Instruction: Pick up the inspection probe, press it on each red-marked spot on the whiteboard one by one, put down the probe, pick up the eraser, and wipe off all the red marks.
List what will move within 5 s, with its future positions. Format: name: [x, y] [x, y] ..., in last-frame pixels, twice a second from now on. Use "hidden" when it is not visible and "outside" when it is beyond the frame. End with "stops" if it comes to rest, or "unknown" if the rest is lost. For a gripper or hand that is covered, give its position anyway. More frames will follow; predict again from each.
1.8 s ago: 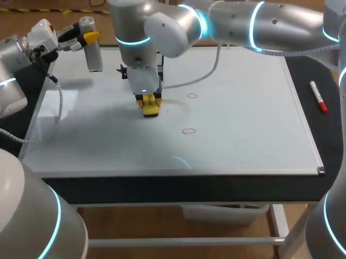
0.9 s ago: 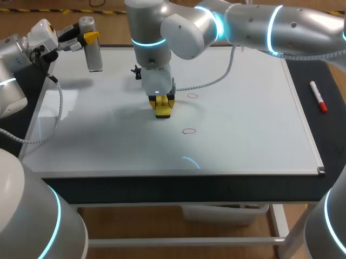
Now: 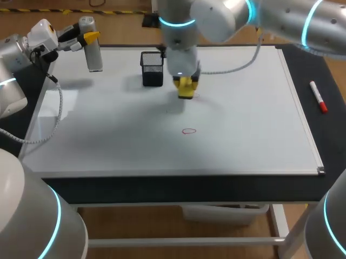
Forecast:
grey inspection probe: [91, 44] [91, 44] [91, 44] [91, 44] [92, 45] [99, 50] [114, 61] [131, 72] [155, 77] [174, 75] [186, 74]
yellow whiteboard eraser: [186, 87] [219, 82] [252, 77] [259, 77] [264, 78] stops
robot's left gripper: [92, 27] [92, 27] [92, 27] [92, 27] [92, 27] [101, 34] [116, 44] [135, 56] [158, 60] [180, 59] [193, 58]
robot's right gripper: [187, 86] [224, 79] [254, 77] [265, 78] stops

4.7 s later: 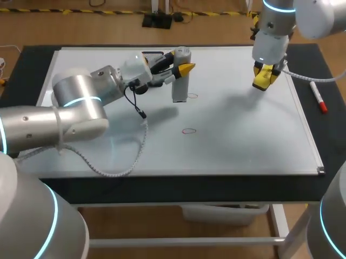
grey inspection probe: [181, 74] [190, 74] [195, 73] [197, 72] [196, 72] [195, 72] [194, 73] [194, 73] [193, 71] [181, 63] [156, 62]
robot's left gripper: [186, 58] [195, 57] [200, 57] [202, 55] [202, 56] [200, 59] [199, 60] [198, 60] [199, 56] [187, 48] [161, 46]

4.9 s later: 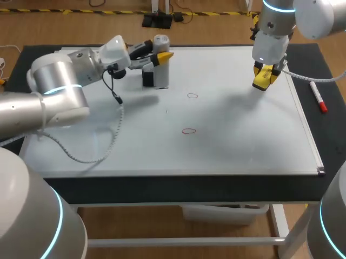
grey inspection probe: [161, 62] [137, 62] [126, 62] [115, 61] [106, 61] stops
yellow whiteboard eraser: [264, 78] [264, 78] [262, 77] [261, 77] [254, 76] [226, 82] [205, 88] [194, 91] [188, 91] [188, 92] [194, 93]
robot's left gripper: [166, 46] [140, 46] [119, 44] [109, 44] stops
robot's right gripper: [265, 78] [265, 78] [265, 78] [265, 78] [257, 76] [227, 82] [204, 88] [194, 91] [189, 90] [189, 92] [191, 93]

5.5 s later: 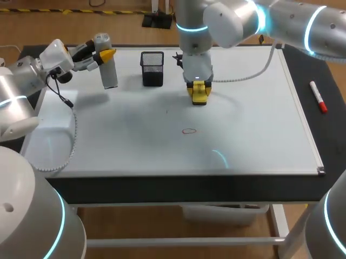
grey inspection probe: [106, 61] [106, 61] [106, 61] [106, 61] [106, 61] [109, 63] [121, 73] [144, 86] [161, 98] [176, 105] [185, 106]
yellow whiteboard eraser: [200, 93] [207, 92] [222, 83] [235, 79] stops
robot's left gripper: [107, 44] [107, 44] [107, 44] [107, 44] [107, 44] [110, 46] [123, 57] [147, 71] [167, 82] [184, 92] [192, 92]
robot's right gripper: [200, 93] [208, 92] [223, 82] [237, 79] stops

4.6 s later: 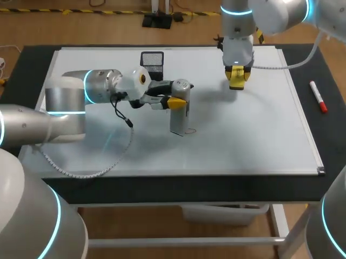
grey inspection probe: [180, 107] [187, 106] [189, 108] [190, 108] [188, 108] [187, 108] [182, 104] [170, 95] [147, 85] [124, 77] [114, 75]
robot's left gripper: [186, 92] [193, 92] [196, 94] [198, 95] [194, 95] [193, 96] [192, 92] [178, 83] [148, 71] [125, 61] [115, 59]

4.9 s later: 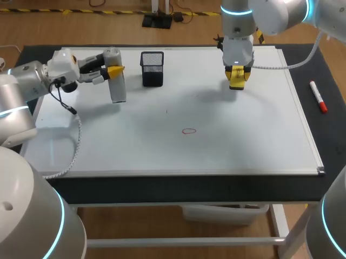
yellow whiteboard eraser: [237, 78] [237, 77] [222, 86] [207, 104] [192, 118] [184, 124] [182, 126] [185, 127] [191, 127] [195, 123] [189, 119]
robot's right gripper: [238, 78] [238, 77] [224, 85] [208, 103] [192, 117] [184, 122] [181, 126] [184, 126] [192, 125] [198, 125] [190, 114]

